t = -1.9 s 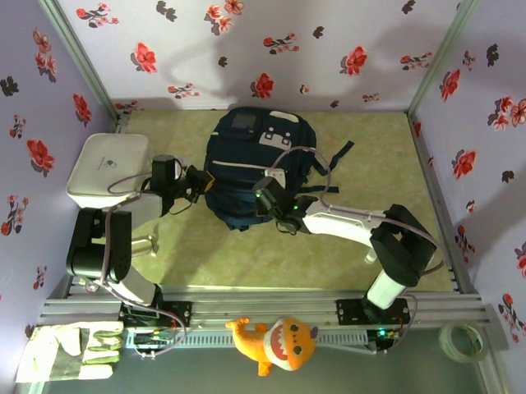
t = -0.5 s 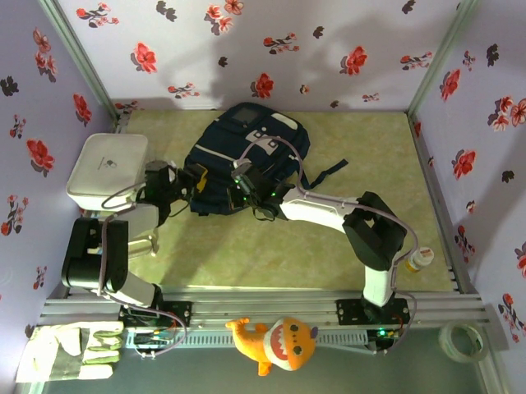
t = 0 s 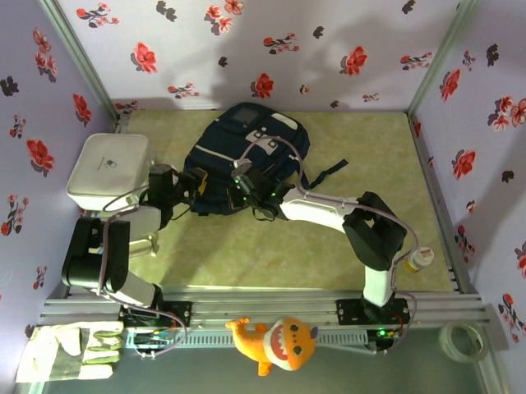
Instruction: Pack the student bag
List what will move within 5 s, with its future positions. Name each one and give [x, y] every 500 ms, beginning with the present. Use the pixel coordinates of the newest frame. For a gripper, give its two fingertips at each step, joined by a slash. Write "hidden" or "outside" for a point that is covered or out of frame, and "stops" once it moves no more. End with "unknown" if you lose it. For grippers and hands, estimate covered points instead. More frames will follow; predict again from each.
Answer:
navy blue backpack: [246, 160] [247, 161] [244, 171] [245, 171] [244, 170] [253, 169] [257, 170] stops
robot's left gripper: [206, 181]/[207, 174] [208, 178]/[208, 178] [206, 190]/[206, 190] [207, 192]/[207, 192] [207, 192]/[207, 192] [220, 190]/[220, 190] [229, 193]/[229, 193] stops
robot's right gripper: [232, 192]/[232, 192] [248, 195]/[249, 195] [271, 192]/[271, 192] [281, 183]/[281, 183] [282, 181]/[290, 181] [296, 180]/[314, 182] [283, 178]/[302, 181] [263, 170]/[281, 172] [261, 177]/[279, 178] [261, 196]/[276, 193] [272, 193]/[282, 191]

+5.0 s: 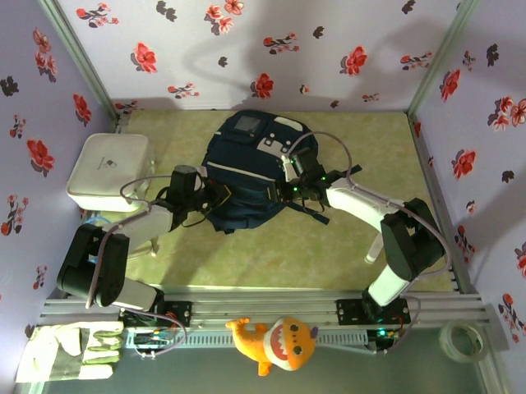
robot's left gripper: [230, 193]/[230, 193] [229, 192]/[229, 192] [229, 192]/[229, 192] [232, 193]/[232, 193] [235, 194]/[235, 194] [224, 192]/[234, 186] [232, 198]/[249, 197] [252, 203]/[263, 205] [256, 203]/[261, 204] [254, 202]/[254, 202] [232, 194]/[232, 194]
robot's right gripper: [272, 193]/[282, 191] [271, 193]/[275, 193] [270, 196]/[270, 196] [263, 208]/[264, 208] [253, 207]/[254, 206] [267, 196]/[282, 197] [278, 181]/[291, 190] [280, 176]/[291, 187] [279, 177]/[290, 188] [276, 185]/[282, 191] [284, 183]/[285, 184]

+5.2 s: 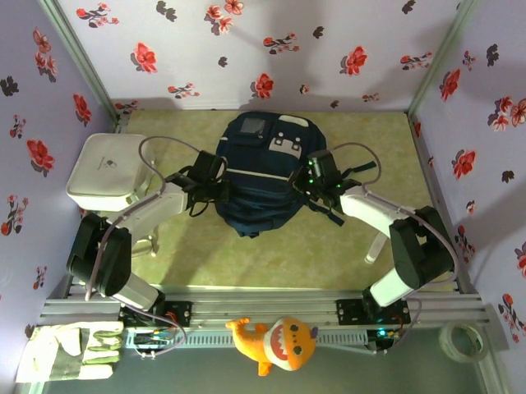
navy blue backpack: [268, 172] [276, 175] [284, 177] [284, 177] [285, 178] [284, 176] [278, 172] [270, 168] stops
white plastic tube case: [376, 247] [376, 247] [376, 247] [376, 247] [376, 247] [376, 247] [376, 247] [376, 247] [376, 247] [372, 242] [366, 234]
robot's left gripper: [224, 191]/[224, 191] [253, 201]/[253, 201] [275, 206]/[275, 206] [276, 206]/[276, 206] [264, 204]/[264, 204] [253, 193]/[253, 193] [236, 181]/[236, 181] [193, 179]/[211, 178] [168, 180]/[195, 174] [169, 180]/[197, 174] [172, 179]/[200, 174]
robot's right gripper: [293, 179]/[295, 181] [308, 178]/[318, 189] [311, 180]/[316, 190] [305, 181]/[308, 189] [310, 184]/[311, 185] [310, 183]/[310, 184] [291, 177]/[293, 179] [316, 176]/[335, 188] [363, 224]/[384, 240] [368, 239]/[383, 252] [371, 243]/[377, 249]

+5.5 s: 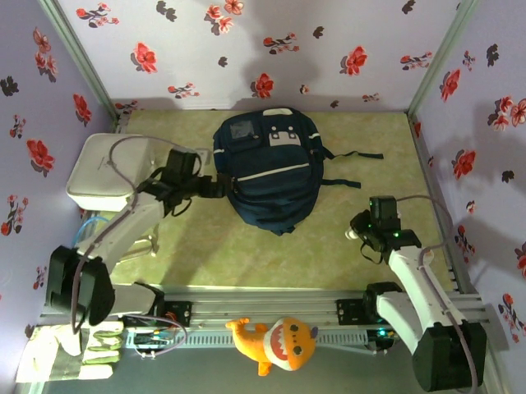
navy blue backpack: [270, 168] [270, 168] [270, 168] [270, 168] [271, 170] [277, 177] stops
white plastic tube case: [359, 226] [348, 212] [344, 207] [343, 205] [333, 198] [311, 185] hidden hidden hidden hidden hidden
robot's left gripper: [200, 180]/[227, 182] [256, 172]/[274, 187] [268, 179]/[276, 191] [268, 172]/[272, 176] [271, 172]/[272, 172] [282, 158]/[282, 158] [283, 149]/[283, 149] [280, 148]/[280, 148] [276, 160]/[288, 166] [233, 171]/[249, 168] [239, 181]/[248, 177]
robot's right gripper: [357, 222]/[363, 228] [346, 206]/[350, 212] [343, 204]/[346, 209] [343, 203]/[346, 209] [333, 197]/[336, 202] [304, 180]/[307, 184] [288, 167]/[292, 171] [288, 153]/[293, 161] [321, 174]/[328, 183] [323, 192]/[335, 204] [312, 199]/[324, 210]

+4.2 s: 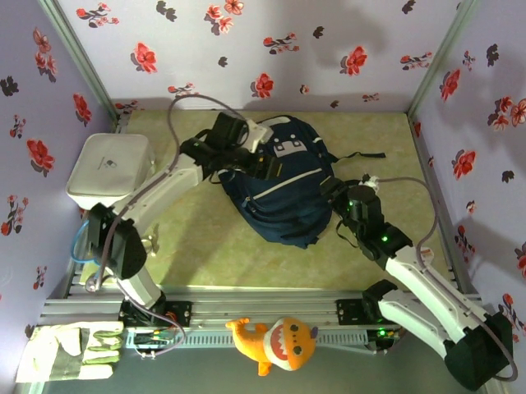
navy blue backpack: [279, 179] [279, 179] [279, 179] [286, 175] [292, 171] [296, 170] stops
robot's left gripper: [263, 161]/[278, 167] [232, 175]/[247, 171] [242, 181]/[248, 178] [251, 177]/[251, 177] [267, 170]/[267, 170] [279, 172]/[279, 172] [282, 173]/[282, 173] stops
robot's right gripper: [327, 182]/[337, 193] [317, 195]/[329, 206] [311, 200]/[323, 211] [315, 192]/[324, 199] [328, 172]/[344, 180] [303, 193]/[315, 196] [291, 196]/[299, 200] [291, 196]/[298, 199] [294, 194]/[299, 196] [299, 197]/[300, 197] [316, 205]/[316, 205]

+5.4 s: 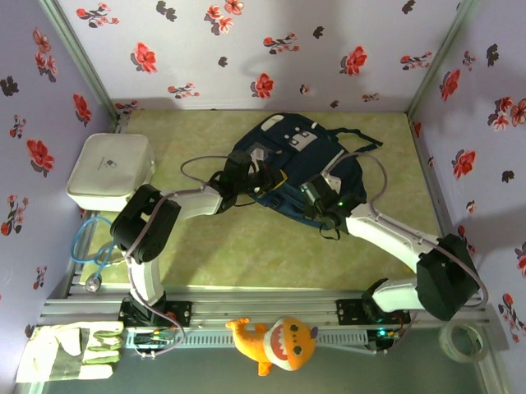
navy blue backpack: [300, 172] [300, 172] [300, 172] [282, 167] [275, 165] [275, 165] [275, 165] [276, 165] [271, 165] [263, 165] [262, 165]
robot's left gripper: [285, 176]/[285, 176] [285, 177]/[285, 177] [282, 178]/[282, 177] [247, 181]/[255, 172] [243, 179]/[247, 174] [241, 177]/[246, 172] [246, 175]/[250, 171] [252, 175]/[253, 174] [230, 174]/[238, 167] [221, 177]/[227, 171] [223, 175]/[223, 175]
robot's right gripper: [314, 207]/[319, 208] [318, 208]/[319, 208] [328, 204]/[328, 204] [285, 194]/[286, 194] [267, 190]/[268, 190] [266, 190]/[266, 190] [266, 190]/[266, 190] [293, 188]/[294, 188] [280, 184]/[281, 184] [249, 186]/[250, 186] [264, 192]/[265, 192]

